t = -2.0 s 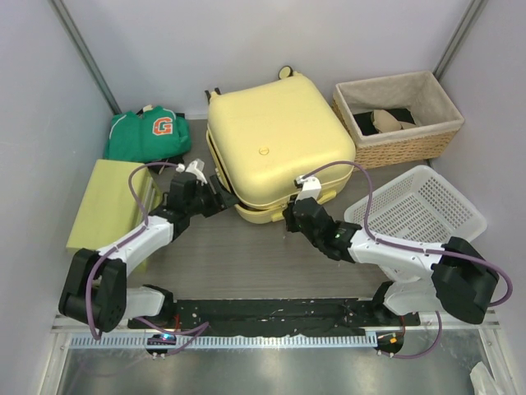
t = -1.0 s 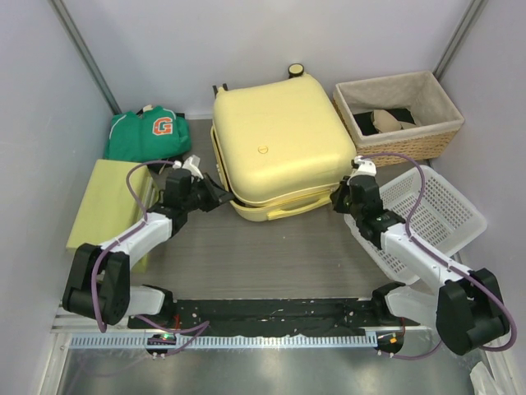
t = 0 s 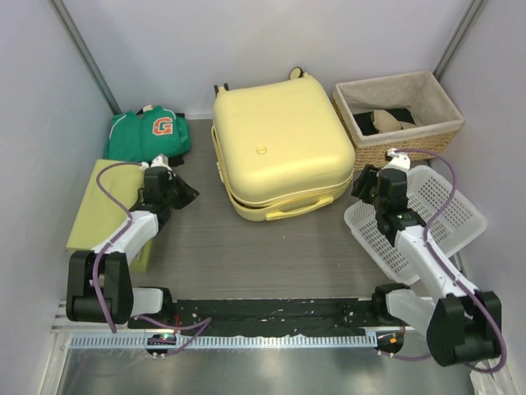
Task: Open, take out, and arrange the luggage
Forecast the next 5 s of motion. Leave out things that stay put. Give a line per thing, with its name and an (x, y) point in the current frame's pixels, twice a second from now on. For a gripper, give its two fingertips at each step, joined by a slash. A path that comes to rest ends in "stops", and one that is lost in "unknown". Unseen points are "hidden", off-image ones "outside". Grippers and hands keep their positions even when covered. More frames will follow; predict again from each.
yellow hard-shell suitcase: (281, 146) (281, 146) (281, 146) (270, 147) (259, 148) (249, 149) (249, 149) (249, 149) (254, 147) (258, 146) (259, 146)
robot's left gripper: (196, 193)/(197, 192) (188, 181)/(208, 169) (198, 170)/(216, 159) (187, 171)/(208, 160) (179, 153)/(204, 146) (179, 156)/(204, 150) (178, 159)/(204, 154) (177, 158)/(203, 153) (177, 159)/(203, 154) (181, 186)/(204, 176) (191, 185)/(203, 175)
robot's right gripper: (356, 182)/(373, 187) (345, 145)/(372, 149) (327, 140)/(348, 140) (295, 162)/(314, 161) (296, 199)/(312, 195) (294, 222)/(309, 217) (289, 215)/(302, 208) (297, 210)/(298, 209) (315, 199)/(317, 199) (319, 197)/(321, 197) (319, 197)/(321, 197)

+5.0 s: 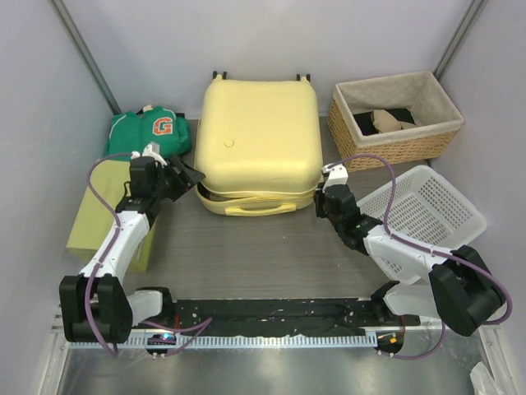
robot's left gripper: (191, 185)/(203, 175) (184, 194)/(199, 180) (188, 197)/(200, 186) (197, 189)/(198, 188) (202, 189)/(203, 188) (201, 189)/(202, 189) (201, 189)/(202, 188) (188, 194)/(204, 183) (191, 166)/(209, 154) (195, 157)/(213, 144) (198, 162)/(215, 148)
robot's right gripper: (319, 197)/(321, 197) (319, 198)/(321, 197) (319, 198)/(321, 198) (320, 198)/(323, 197) (332, 190)/(334, 190) (337, 178)/(339, 178) (339, 172)/(349, 172) (359, 153)/(384, 157) (333, 154)/(357, 156) (325, 155)/(348, 156) (307, 156)/(327, 157)

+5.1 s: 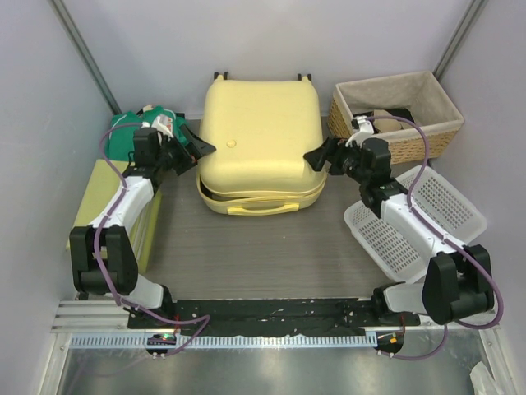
robot's left gripper: (198, 162)/(215, 148) (198, 161)/(214, 148) (196, 160)/(213, 147) (202, 155)/(215, 143) (209, 147)/(222, 133) (218, 126)/(233, 113) (306, 108)/(310, 114) (217, 108)/(238, 100) (190, 142)/(208, 128) (200, 141)/(213, 127) (202, 151)/(218, 139)
robot's right gripper: (305, 156)/(325, 156) (304, 151)/(324, 153) (304, 150)/(324, 152) (303, 147)/(323, 149) (307, 142)/(328, 145) (317, 132)/(338, 137) (301, 143)/(321, 145) (304, 150)/(325, 152) (319, 151)/(341, 157) (305, 145)/(325, 148) (305, 148)/(323, 148)

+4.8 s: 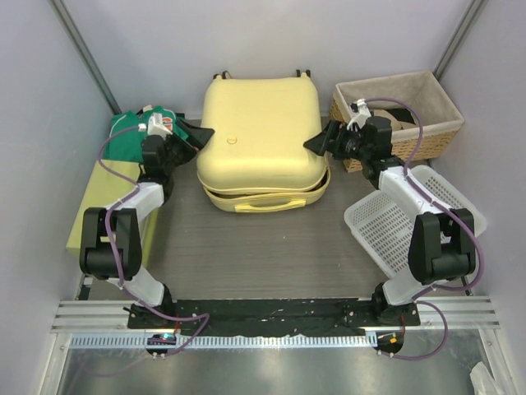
yellow hard-shell suitcase: (262, 145) (262, 152) (261, 156) (258, 158) (257, 159) (258, 158) (259, 155) (265, 153) (274, 152) (277, 158) (276, 163)
robot's left gripper: (201, 145)/(215, 132) (205, 169)/(224, 158) (202, 159)/(230, 151) (179, 110)/(200, 93) (193, 109)/(206, 91) (207, 98)/(215, 83) (213, 80)/(217, 65) (227, 70)/(232, 55) (240, 70)/(245, 56) (241, 64)/(245, 51) (245, 51)/(249, 41)
robot's right gripper: (304, 146)/(322, 148) (307, 151)/(326, 147) (306, 151)/(327, 148) (300, 164)/(321, 160) (301, 169)/(321, 165) (304, 171)/(325, 167) (277, 168)/(296, 156) (213, 219)/(230, 197) (196, 246)/(214, 227) (202, 238)/(224, 222) (211, 221)/(235, 206)

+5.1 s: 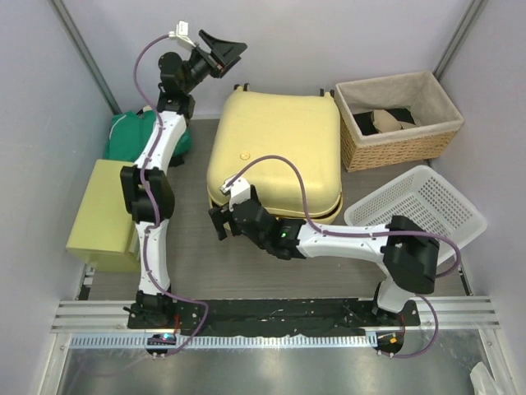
yellow hard-shell suitcase: (276, 163) (276, 163) (276, 163) (274, 163) (276, 160) (278, 158) (278, 158) (278, 158) (278, 158) (278, 153) (278, 151)
robot's left gripper: (238, 56)/(244, 44) (219, 84)/(228, 69) (231, 106)/(238, 91) (216, 118)/(225, 104) (204, 138)/(216, 122) (211, 158)/(229, 144) (169, 132)/(187, 112) (200, 130)/(208, 108) (211, 114)/(214, 95) (214, 87)/(214, 68) (217, 79)/(217, 60)
robot's right gripper: (215, 218)/(240, 203) (244, 188)/(273, 179) (315, 151)/(339, 157) (317, 142)/(334, 146) (306, 124)/(321, 125) (301, 110)/(316, 110) (305, 114)/(322, 114) (297, 133)/(319, 127) (225, 213)/(245, 190) (195, 238)/(214, 214) (203, 220)/(226, 202)

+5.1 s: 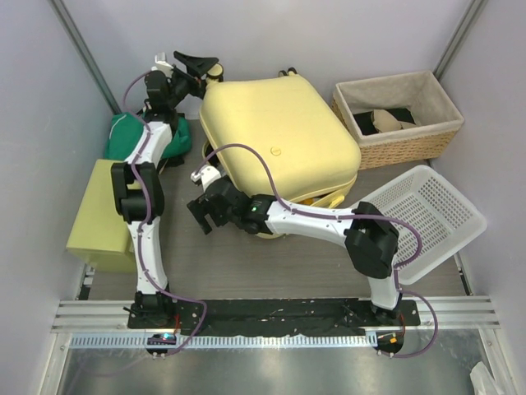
yellow hard-shell suitcase: (279, 151) (279, 151) (283, 149) (285, 147) (287, 142) (288, 138) (291, 134) (291, 132) (287, 133) (296, 137) (303, 140)
robot's left gripper: (218, 77)/(217, 58) (219, 73)/(218, 53) (222, 76)/(220, 56) (219, 81)/(218, 61) (201, 95)/(209, 77) (194, 142)/(208, 124) (212, 178)/(230, 163) (219, 195)/(235, 182) (211, 194)/(214, 192) (196, 188)/(200, 186) (182, 172)/(187, 171)
robot's right gripper: (202, 219)/(224, 201) (200, 218)/(222, 202) (215, 210)/(239, 194) (221, 195)/(245, 177) (260, 158)/(286, 142) (270, 147)/(297, 132) (282, 129)/(312, 117) (303, 123)/(335, 117) (316, 135)/(346, 132) (323, 133)/(353, 132) (330, 138)/(361, 139)

